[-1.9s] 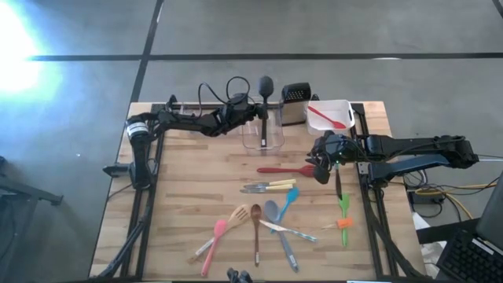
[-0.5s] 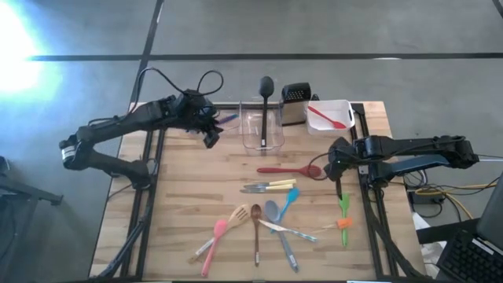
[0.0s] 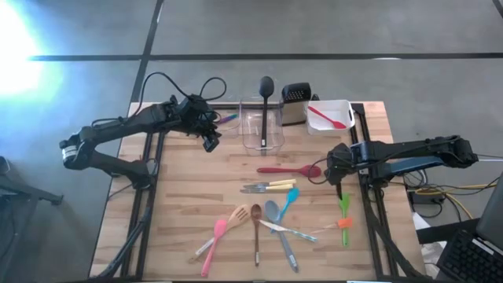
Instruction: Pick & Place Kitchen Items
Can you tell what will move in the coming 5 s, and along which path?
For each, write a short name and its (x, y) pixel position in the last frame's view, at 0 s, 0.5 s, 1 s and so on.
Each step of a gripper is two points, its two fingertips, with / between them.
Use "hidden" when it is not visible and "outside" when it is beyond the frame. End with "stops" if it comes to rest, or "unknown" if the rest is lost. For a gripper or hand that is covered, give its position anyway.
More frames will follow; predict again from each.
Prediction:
black knife with teal handle: (338, 178) (338, 178) (338, 178) (337, 178) (338, 181) (340, 185) (339, 187) (339, 189) (338, 189) stops
robot's left gripper: (217, 128)/(221, 135) (218, 128)/(222, 134) (218, 127)/(222, 134) (217, 130)/(221, 136) (217, 130)/(221, 136) (217, 130)/(221, 136) (217, 130)/(221, 137) (239, 145)/(240, 154) (269, 153)/(268, 161) (289, 156)/(287, 164) (293, 155)/(290, 163)
robot's right gripper: (337, 170)/(342, 167) (333, 174)/(342, 169) (333, 177)/(341, 172) (334, 178)/(339, 176) (337, 179)/(338, 179) (340, 184)/(340, 184) (339, 187)/(339, 187) stops

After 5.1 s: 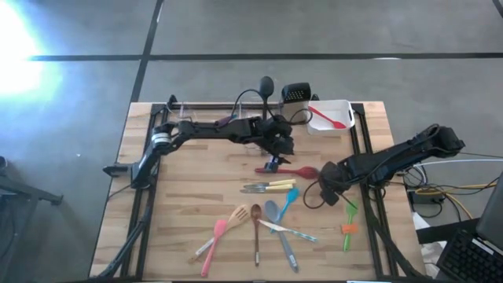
black knife with teal handle: (334, 189) (331, 189) (329, 189) (327, 189) (326, 189) (324, 190) (322, 190) (321, 190) (321, 189) (320, 186) (316, 179)
robot's left gripper: (293, 155)/(291, 163) (294, 161)/(291, 169) (300, 171)/(297, 179) (305, 172)/(302, 180) (310, 170)/(307, 177) (310, 173)/(306, 181) (303, 178)/(300, 186) (304, 180)/(303, 181) (303, 182)/(302, 183) (302, 182)/(302, 183) (309, 175)/(309, 176)
robot's right gripper: (335, 189)/(335, 189) (330, 189)/(330, 189) (330, 189)/(330, 189) (327, 190)/(327, 189) (325, 189)/(326, 189) (324, 190)/(324, 190) (322, 190)/(322, 190) (321, 190)/(321, 190) (321, 189)/(321, 189) (310, 180)/(311, 179) (320, 158)/(321, 157)

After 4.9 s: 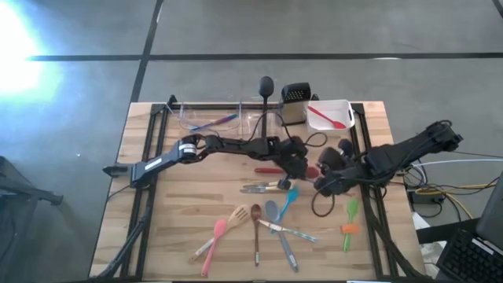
black knife with teal handle: (318, 183) (308, 164) (272, 132) (229, 107) (212, 105) (206, 116) (211, 119) stops
robot's left gripper: (307, 178)/(306, 179) (293, 156)/(292, 157) (266, 131)/(266, 132) (217, 105)/(217, 106) (198, 112)/(198, 113) (195, 120)/(196, 121) (197, 122)/(198, 123) (199, 113)/(202, 119) (204, 107)/(207, 113) (217, 120)/(219, 127) (222, 138)/(224, 146)
robot's right gripper: (317, 164)/(318, 162) (328, 152)/(329, 150) (333, 150)/(334, 149) (338, 149)/(339, 148) (337, 149)/(338, 148) (336, 149)/(338, 148) (336, 149)/(337, 148) (336, 149)/(337, 148) (336, 149)/(337, 148) (327, 149)/(328, 148) (320, 152)/(321, 150)

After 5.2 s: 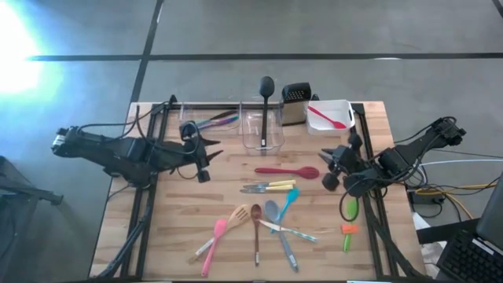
orange brush with clear handle: (336, 230) (336, 230) (336, 230) (336, 230) (336, 230) (336, 229) (336, 229) (337, 228) (336, 214) (335, 191) (334, 168)
robot's right gripper: (319, 155)/(321, 151) (323, 180)/(325, 175) (343, 210)/(344, 208) (350, 227)/(354, 220) (348, 230)/(351, 220) (341, 234)/(344, 224) (341, 235)/(345, 226) (344, 228)/(346, 221) (345, 225)/(346, 224) (337, 203)/(337, 203) (328, 146)/(328, 146)

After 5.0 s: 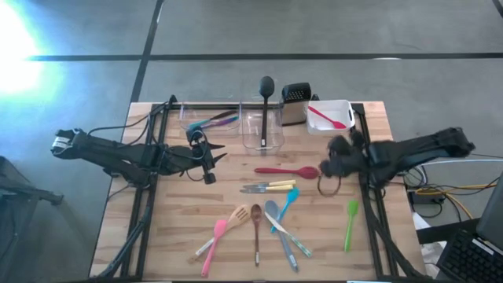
orange brush with clear handle: (334, 168) hidden (330, 119) stops
robot's right gripper: (328, 146)/(328, 146) (335, 122)/(335, 122) (334, 115)/(334, 115) (336, 121)/(337, 120) (334, 121)/(335, 120) (334, 121)/(337, 115) (337, 119)/(342, 114) (334, 126)/(336, 123) (314, 148)/(314, 146) (303, 163)/(304, 157) (298, 172)/(299, 164)

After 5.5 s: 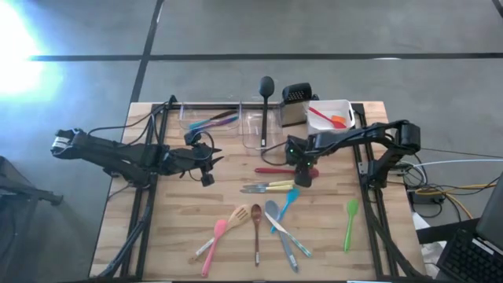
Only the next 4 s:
dark red spoon: (288, 171) (289, 171) (290, 171) (291, 171) (291, 171) (291, 171) (296, 171) (296, 163) (293, 155)
robot's right gripper: (297, 177)/(298, 170) (298, 172)/(298, 171) (305, 166)/(305, 166) (303, 170)/(304, 164) (287, 174)/(288, 165) (279, 175)/(279, 168) (282, 172)/(282, 170) (285, 164)/(285, 162) (284, 150)/(283, 148)

